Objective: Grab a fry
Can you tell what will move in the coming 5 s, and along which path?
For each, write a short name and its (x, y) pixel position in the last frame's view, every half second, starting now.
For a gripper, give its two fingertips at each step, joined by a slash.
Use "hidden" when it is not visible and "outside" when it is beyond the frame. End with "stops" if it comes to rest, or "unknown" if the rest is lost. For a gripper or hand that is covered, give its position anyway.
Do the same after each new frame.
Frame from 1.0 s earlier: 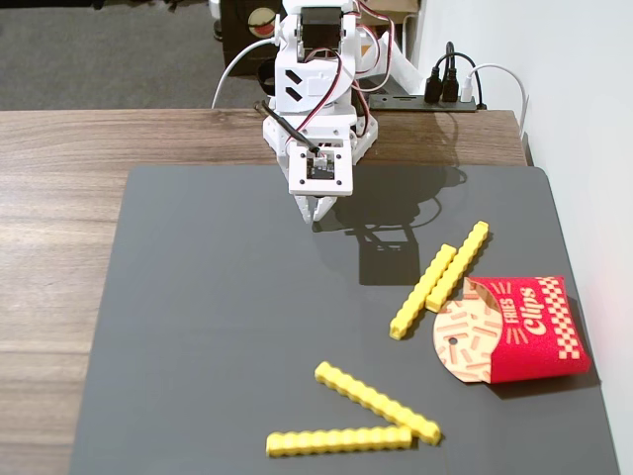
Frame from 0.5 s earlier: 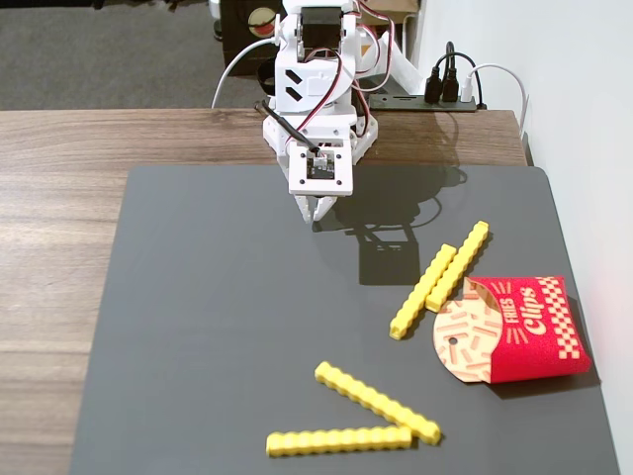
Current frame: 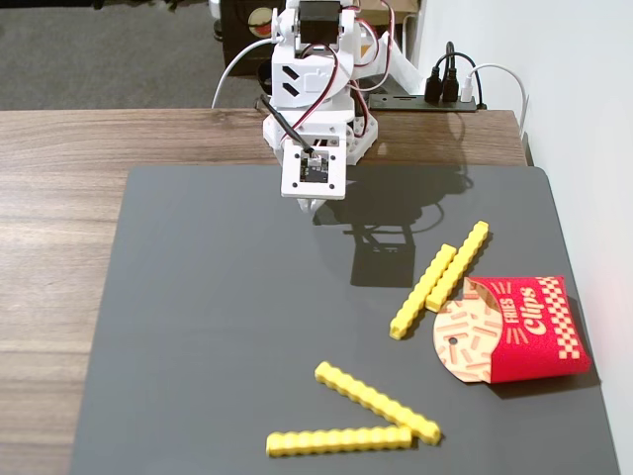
yellow crinkle fry: (378, 403) (378, 403) (378, 403) (378, 403) (378, 403) (378, 403) (378, 403) (376, 406) (368, 413) (369, 378) (357, 309)
yellow crinkle fry: (339, 440) (339, 440) (339, 440) (339, 440) (339, 440) (339, 440) (339, 440) (335, 444) (320, 456) stops
gripper: (308, 207)/(308, 208) (296, 197)/(297, 197) (278, 203)/(278, 203) (278, 252)/(279, 252) (292, 325)/(328, 310) (322, 377)/(367, 350) (325, 392)/(370, 364) (335, 395)/(356, 383) (331, 391)/(339, 387) (344, 357)/(352, 353) (340, 285)/(349, 284)

